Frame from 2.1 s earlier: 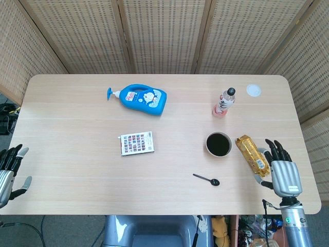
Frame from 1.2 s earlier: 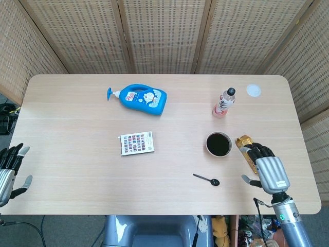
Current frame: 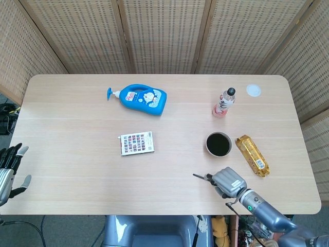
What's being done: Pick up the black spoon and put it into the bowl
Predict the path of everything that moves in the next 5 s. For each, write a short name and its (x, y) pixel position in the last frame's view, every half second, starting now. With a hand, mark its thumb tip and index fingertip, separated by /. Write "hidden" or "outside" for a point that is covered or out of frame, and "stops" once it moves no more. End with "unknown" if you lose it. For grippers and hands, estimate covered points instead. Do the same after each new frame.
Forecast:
right robot hand: (216, 188)/(205, 178) (219, 190)/(208, 180) (220, 191)/(211, 182) (222, 190)/(213, 182) (226, 187)/(216, 179) (227, 185)/(218, 176) (227, 188)/(218, 180) (229, 186)/(220, 178) (227, 184)/(219, 176) (218, 184)/(212, 175) (209, 186)/(204, 177)

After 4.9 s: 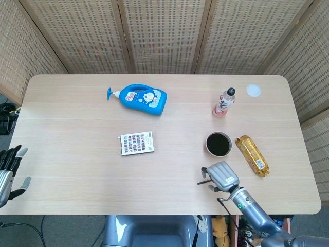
right robot hand: (209, 186)/(204, 177) (205, 185)/(202, 178) (205, 183)/(202, 179) (205, 183)/(202, 178) (205, 183)/(202, 177) (205, 184)/(202, 179) (204, 185)/(202, 180) (203, 184)/(201, 180) (203, 184)/(201, 181) (205, 184)/(203, 181) (202, 179)/(200, 175)

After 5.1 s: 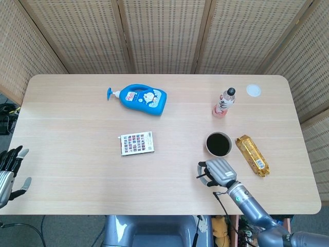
black spoon: (210, 173) (207, 165) (209, 150) (211, 144) (216, 143) (217, 146) (217, 143) (217, 144) (215, 143) (217, 144) (219, 145)
right robot hand: (201, 178)/(200, 174) (198, 166)/(197, 162) (201, 149)/(200, 145) (204, 142)/(204, 139) (209, 142)/(209, 138) (209, 145)/(209, 142) (209, 142)/(209, 138) (209, 143)/(209, 139) (208, 141)/(208, 138) (210, 143)/(209, 139) (212, 144)/(211, 140)

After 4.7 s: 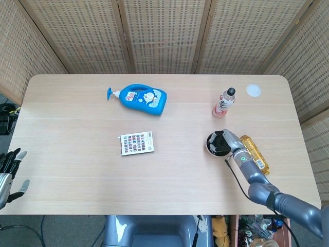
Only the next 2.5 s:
right robot hand: (211, 145)/(210, 142) (212, 143)/(212, 139) (214, 142)/(214, 138) (214, 146)/(215, 138) (214, 146)/(215, 131) (224, 144)/(227, 127)

